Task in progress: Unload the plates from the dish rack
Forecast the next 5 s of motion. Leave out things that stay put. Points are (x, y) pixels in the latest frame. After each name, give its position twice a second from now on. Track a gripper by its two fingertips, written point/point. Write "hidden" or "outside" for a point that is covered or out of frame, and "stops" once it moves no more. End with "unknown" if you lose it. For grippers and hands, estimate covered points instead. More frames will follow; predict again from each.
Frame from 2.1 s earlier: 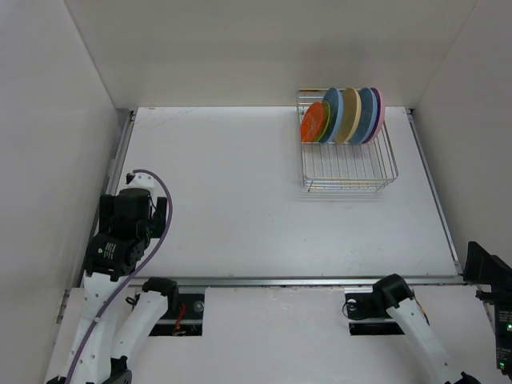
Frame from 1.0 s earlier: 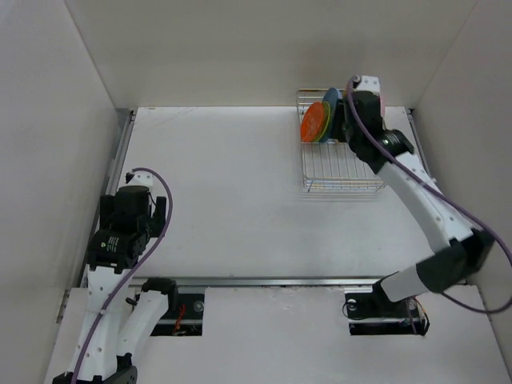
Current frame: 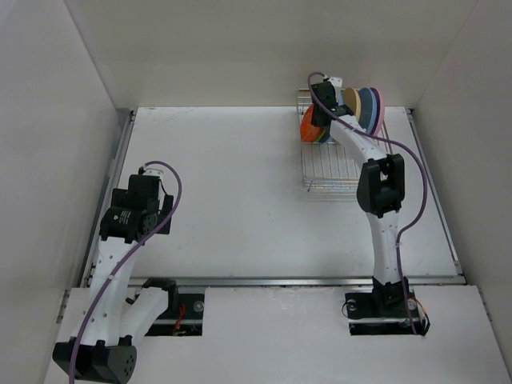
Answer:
small orange plate: (311, 122) hidden (252, 134) (225, 193) (226, 194) (226, 194) (226, 194) (226, 194) (226, 194) (226, 198) (226, 201)
small green plate: (319, 122) (319, 122) (319, 122) (319, 122) (319, 122) (319, 122) (318, 122) (317, 113) (306, 81) (232, 178) (227, 198)
robot's left gripper: (121, 221)/(156, 224) (120, 221)/(156, 224) (122, 200)/(158, 204) (157, 185)/(189, 190) (157, 184)/(190, 189) (156, 185)/(188, 189) (157, 186)/(189, 191) (157, 186)/(189, 191) (157, 186)/(189, 191) (150, 185)/(184, 189) (149, 185)/(183, 190)
robot's right gripper: (322, 121)/(322, 121) (329, 97)/(330, 97) (247, 143)/(248, 143) (233, 185)/(241, 185) (269, 130)/(292, 130) (320, 115)/(335, 117) (326, 117)/(336, 118) (333, 118)/(333, 118) (329, 81)/(329, 81) (248, 183)/(248, 183) (240, 187)/(251, 186)

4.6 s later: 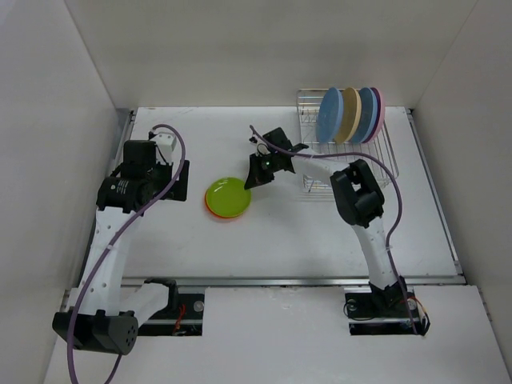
large blue plate: (330, 116) (330, 116) (330, 116) (329, 116) (327, 103) (299, 110) (241, 181) (221, 190) (190, 161) (177, 166) (175, 171)
robot's left gripper: (150, 185)/(183, 189) (149, 185)/(183, 190) (149, 185)/(182, 190) (149, 188)/(181, 196) (149, 189)/(181, 197) (153, 183)/(185, 191) (177, 177)/(205, 186) (201, 191)/(203, 191) (164, 166)/(166, 165) (159, 182)/(161, 180) (149, 194)/(164, 179)
robot's right gripper: (246, 187)/(246, 187) (240, 188)/(252, 186) (302, 107)/(327, 109) (332, 105)/(351, 109) (348, 111)/(350, 112) (346, 64)/(347, 65) (261, 175)/(261, 175) (245, 176)/(245, 176) (250, 152)/(268, 149) (319, 116)/(344, 123) (344, 106)/(365, 113)

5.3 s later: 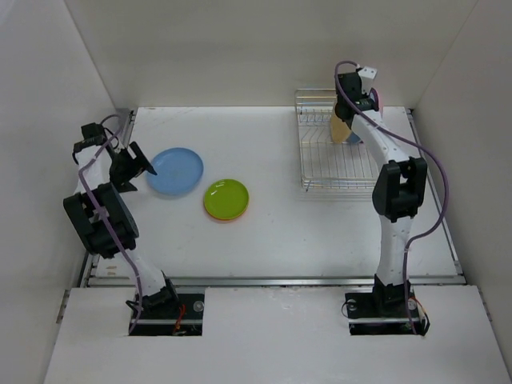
large yellow plate: (345, 116) (342, 101) (302, 96) (223, 179) (208, 178) (171, 163) (169, 174) stops
robot's left gripper: (138, 188)/(155, 174) (136, 176)/(161, 165) (168, 172)/(193, 170) (183, 177)/(199, 176) (186, 180)/(188, 180) (151, 176)/(153, 174) (151, 189)/(163, 178) (144, 181)/(165, 171) (133, 171)/(160, 162) (133, 174)/(162, 166) (138, 169)/(168, 163)
robot's right gripper: (353, 111)/(358, 113) (373, 102)/(374, 102) (327, 89)/(328, 89) (242, 167)/(243, 166) (233, 168)/(241, 164) (252, 147)/(269, 145) (257, 150)/(276, 148) (338, 94)/(365, 102) (358, 109)/(373, 112) (361, 106)/(374, 108) (371, 110)/(374, 110)

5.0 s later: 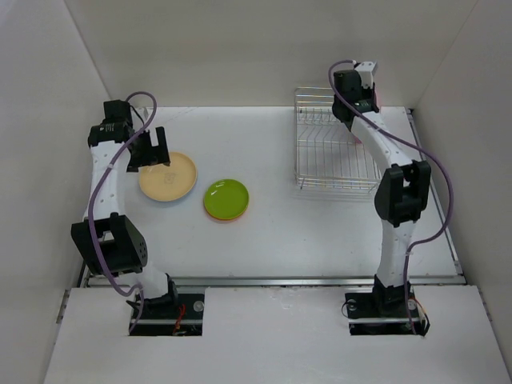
large blue plate: hidden hidden (210, 182) (208, 183) (196, 176) (185, 173) (172, 171) (168, 175) stops
robot's left gripper: (139, 169)/(169, 163) (156, 167)/(184, 163) (168, 172)/(193, 170) (183, 181)/(185, 181) (173, 180)/(175, 180) (161, 180)/(163, 179) (150, 182)/(152, 181) (136, 192)/(157, 179) (123, 178)/(150, 166) (121, 180)/(151, 171) (122, 181)/(153, 173)
robot's right gripper: (372, 107)/(375, 107) (351, 68)/(355, 68) (241, 168)/(242, 167) (226, 175)/(227, 174) (229, 166)/(235, 163) (246, 143)/(256, 139) (258, 151)/(268, 147) (261, 153)/(272, 148) (337, 96)/(360, 102) (369, 110)/(386, 115) (387, 106)/(389, 106)

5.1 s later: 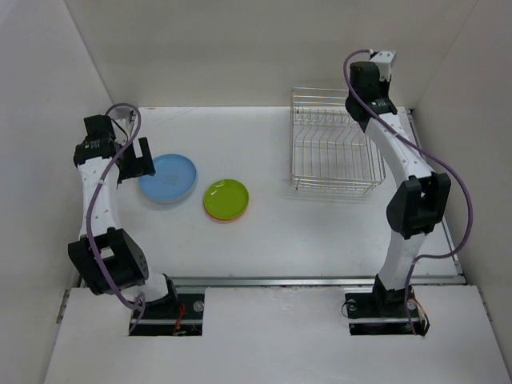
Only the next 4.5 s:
large pink plate: hidden (299, 96) (206, 172) (188, 189) (178, 180) (166, 177) stops
robot's left gripper: (122, 180)/(153, 173) (150, 174)/(177, 172) (157, 180)/(182, 178) (172, 188)/(175, 188) (147, 181)/(149, 180) (146, 191)/(149, 188) (140, 193)/(153, 186) (121, 183)/(144, 173) (77, 216)/(108, 197) (78, 219)/(108, 198)
robot's right gripper: (386, 98)/(388, 98) (306, 91)/(308, 91) (219, 183)/(220, 183) (217, 179)/(218, 178) (211, 167)/(227, 162) (226, 171)/(244, 166) (227, 167)/(244, 163) (265, 158)/(289, 155) (345, 168)/(374, 174) (370, 183)/(397, 190)

